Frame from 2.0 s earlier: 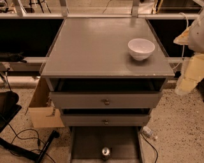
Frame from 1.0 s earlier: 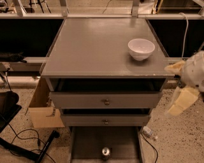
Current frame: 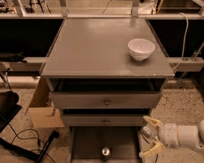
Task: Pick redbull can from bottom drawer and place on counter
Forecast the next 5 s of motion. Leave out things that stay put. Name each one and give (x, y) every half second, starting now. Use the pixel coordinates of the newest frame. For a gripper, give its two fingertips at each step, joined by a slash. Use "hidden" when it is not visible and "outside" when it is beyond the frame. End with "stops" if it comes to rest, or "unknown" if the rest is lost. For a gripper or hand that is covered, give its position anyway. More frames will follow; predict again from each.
robot gripper: (144, 117)/(140, 155) (137, 121)/(134, 157) (133, 126)/(131, 159) (130, 133)/(129, 161) (127, 139)/(127, 162) (125, 140)/(123, 162) (125, 140)/(122, 162) (119, 136)/(117, 162) (116, 135)/(114, 162) (114, 136)/(112, 162) (110, 136)/(108, 162)

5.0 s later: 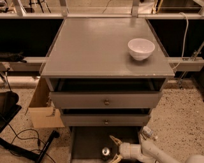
silver Red Bull can: (106, 154) (106, 154) (106, 153) (109, 151) (112, 149) (115, 145) (117, 142) (116, 138) (116, 122) (116, 96) (116, 61)
robot gripper: (110, 136)/(108, 162) (106, 139)/(105, 161) (102, 147)/(101, 157) (104, 145)/(104, 155) (106, 144)/(107, 152) (109, 139)/(110, 148) (110, 136)/(111, 146) (108, 131)/(109, 141) (108, 115)/(109, 124) (109, 88)/(108, 97) (109, 53)/(107, 60)

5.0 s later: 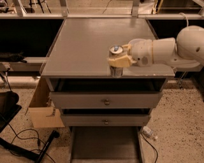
silver Red Bull can: (116, 61) (114, 47) (114, 43) (107, 38) (95, 31) (87, 29) (83, 31) stops
robot gripper: (109, 53)/(107, 60) (108, 38)/(106, 45) (109, 34)/(106, 40) (102, 29)/(100, 35) (90, 22)/(88, 27) (82, 20)/(79, 24) (78, 22)/(76, 25) (78, 22)/(75, 25) (78, 22)/(75, 25) (78, 21)/(73, 27) (77, 19)/(68, 31)

